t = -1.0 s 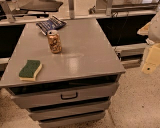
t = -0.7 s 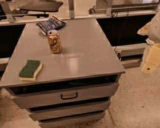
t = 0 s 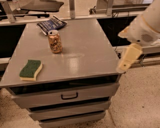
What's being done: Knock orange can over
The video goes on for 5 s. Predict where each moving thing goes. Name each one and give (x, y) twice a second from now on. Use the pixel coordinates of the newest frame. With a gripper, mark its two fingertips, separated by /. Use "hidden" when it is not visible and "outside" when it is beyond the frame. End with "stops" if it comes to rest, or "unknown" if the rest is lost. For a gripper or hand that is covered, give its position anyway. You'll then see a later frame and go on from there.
orange can: (54, 42) (54, 42) (54, 42) (54, 42) (54, 42) (54, 41) (53, 40) (56, 38) (63, 34) (66, 35) (66, 39)
robot gripper: (120, 72)/(120, 63) (90, 63)/(90, 55) (79, 59)/(80, 52) (66, 55)/(68, 48) (51, 49)/(54, 43) (44, 47)/(48, 40) (42, 44)/(46, 37) (47, 41)/(49, 36) (55, 37)/(57, 31) (58, 39)/(60, 34) (59, 44)/(60, 38)

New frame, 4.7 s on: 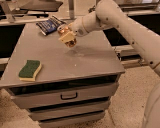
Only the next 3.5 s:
orange can: (67, 36) (65, 40) (62, 43) (60, 44) (57, 45) (55, 45) (53, 46) (51, 46)
robot gripper: (60, 40)/(60, 34) (59, 46)/(60, 39) (59, 49)/(59, 42) (59, 52)/(60, 43) (59, 55)/(60, 45) (64, 54)/(65, 45) (68, 53)/(70, 45) (71, 53)/(73, 46)

